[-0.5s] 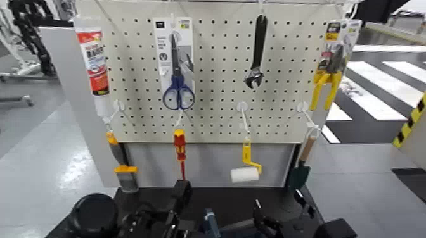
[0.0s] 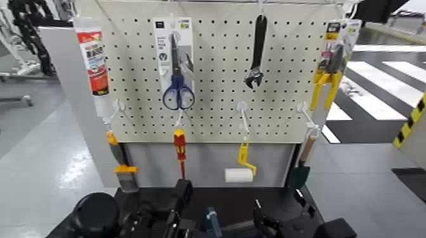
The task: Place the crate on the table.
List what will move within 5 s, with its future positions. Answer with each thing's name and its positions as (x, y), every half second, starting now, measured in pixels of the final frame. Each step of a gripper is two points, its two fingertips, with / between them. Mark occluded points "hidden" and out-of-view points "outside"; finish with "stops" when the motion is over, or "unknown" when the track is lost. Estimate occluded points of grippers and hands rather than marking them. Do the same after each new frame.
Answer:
dark blue crate with handle: (216, 234) (212, 231) (208, 228) (205, 224) stops
left gripper: (228, 235)/(225, 237) (227, 226)/(225, 230) (226, 218)/(224, 223) (223, 209)/(222, 215) (222, 205)/(221, 211) (220, 200)/(219, 209) (214, 194)/(213, 208) (205, 188)/(202, 206) (195, 186)/(191, 201) (184, 185)/(179, 196) (159, 188)/(167, 196)

